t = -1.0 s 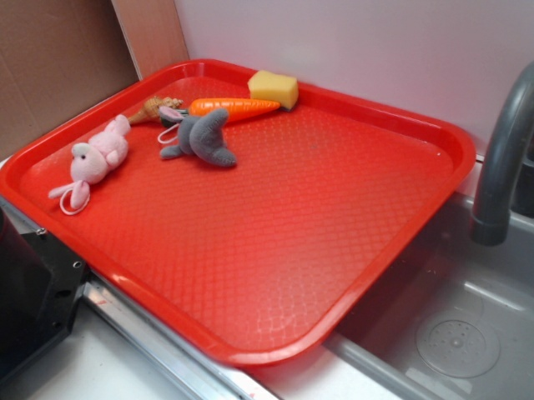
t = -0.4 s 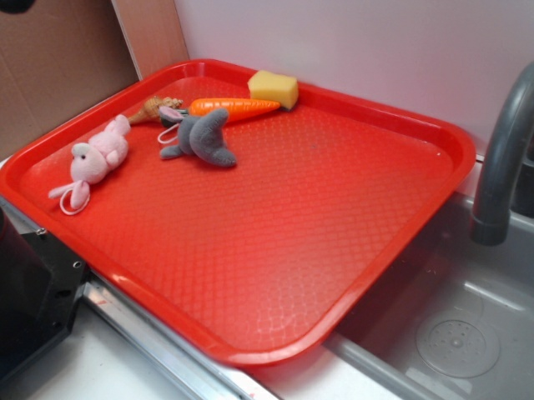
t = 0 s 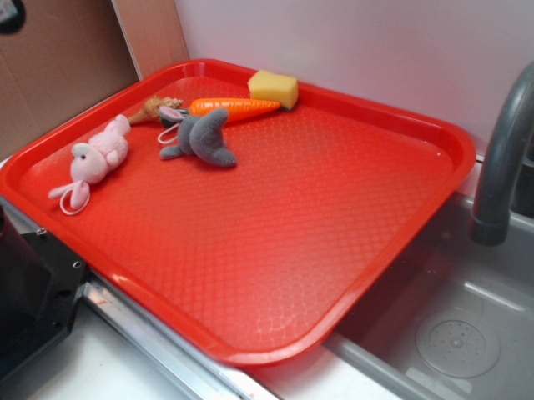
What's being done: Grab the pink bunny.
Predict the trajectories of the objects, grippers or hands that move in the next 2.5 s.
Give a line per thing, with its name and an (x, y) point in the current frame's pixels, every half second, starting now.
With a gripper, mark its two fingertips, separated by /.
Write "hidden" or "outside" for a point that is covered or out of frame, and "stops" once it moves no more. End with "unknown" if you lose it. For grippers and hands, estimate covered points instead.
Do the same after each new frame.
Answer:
pink plush bunny: (94, 162) (94, 162) (94, 150) (94, 120) (93, 90) (93, 66)
robot's right gripper: outside/(18, 35) (51, 104)/(90, 113) (89, 145)/(127, 161) (115, 152)/(146, 167) (117, 137)/(142, 147) (118, 57)/(144, 61)

